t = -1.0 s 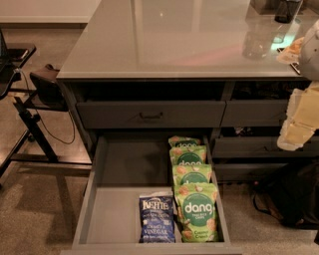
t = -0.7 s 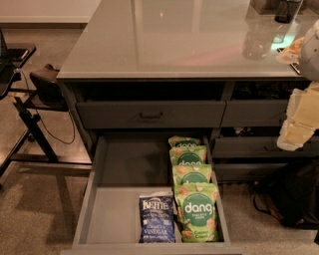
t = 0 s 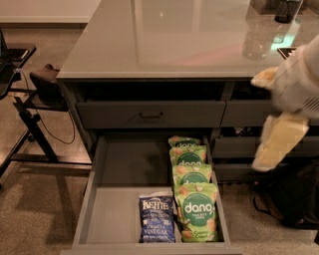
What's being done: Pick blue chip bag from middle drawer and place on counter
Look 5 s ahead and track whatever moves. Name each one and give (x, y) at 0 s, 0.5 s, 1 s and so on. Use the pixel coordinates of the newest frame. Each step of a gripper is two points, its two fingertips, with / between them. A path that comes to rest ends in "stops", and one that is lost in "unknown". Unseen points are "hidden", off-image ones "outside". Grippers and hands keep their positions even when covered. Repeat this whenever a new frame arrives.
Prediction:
robot gripper: (252, 82)/(259, 168) (211, 126)/(219, 206) (179, 163)/(180, 231) (167, 173)/(161, 228) (161, 179)/(152, 228) (158, 183)/(149, 230) (155, 187)/(145, 231) (161, 186)/(152, 230) (157, 187)/(150, 233) (154, 190)/(147, 237) (150, 193)/(143, 242)

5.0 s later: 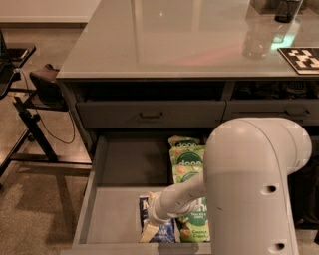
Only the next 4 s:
blue chip bag: (157, 219) (158, 220) (158, 221) (159, 221) (158, 220) (158, 219) (158, 219) (156, 217) (152, 213)
robot gripper: (150, 193)/(143, 242) (151, 195)/(145, 243) (153, 197)/(146, 243) (152, 200)/(146, 241) (149, 203)/(143, 235) (147, 208)/(143, 229) (147, 210)/(143, 227) (142, 210)/(142, 227) (135, 209)/(139, 226)

